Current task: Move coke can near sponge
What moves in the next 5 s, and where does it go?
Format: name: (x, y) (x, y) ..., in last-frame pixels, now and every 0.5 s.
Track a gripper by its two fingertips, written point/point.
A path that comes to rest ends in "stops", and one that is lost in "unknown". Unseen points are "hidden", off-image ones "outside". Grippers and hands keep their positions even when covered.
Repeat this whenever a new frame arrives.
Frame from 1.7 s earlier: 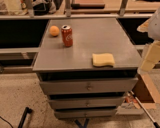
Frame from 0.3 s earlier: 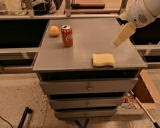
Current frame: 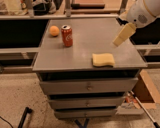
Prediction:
robot gripper with yellow fingers: (113, 46)/(120, 17) (104, 43)/(113, 16) (92, 37)/(104, 13) (88, 33)/(101, 12) (82, 28)/(96, 12) (75, 29)/(92, 16) (70, 31)/(87, 18) (66, 33)/(83, 19) (65, 34)/(81, 19) (65, 36)/(79, 20) (64, 36)/(76, 20)

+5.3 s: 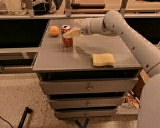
red coke can: (67, 36) (68, 34) (68, 33) (70, 33) (74, 34) (77, 37) (80, 40) (83, 41) (84, 42) (86, 42) (86, 42)
robot gripper with yellow fingers: (64, 36)/(74, 21) (64, 32)/(69, 24) (65, 32)/(70, 23) (68, 31)/(72, 23) (72, 33)/(76, 24) (75, 36)/(79, 27) (79, 40)/(82, 30) (81, 41)/(85, 30) (83, 42)/(86, 31) (85, 43)/(89, 31) (87, 47)/(92, 30)

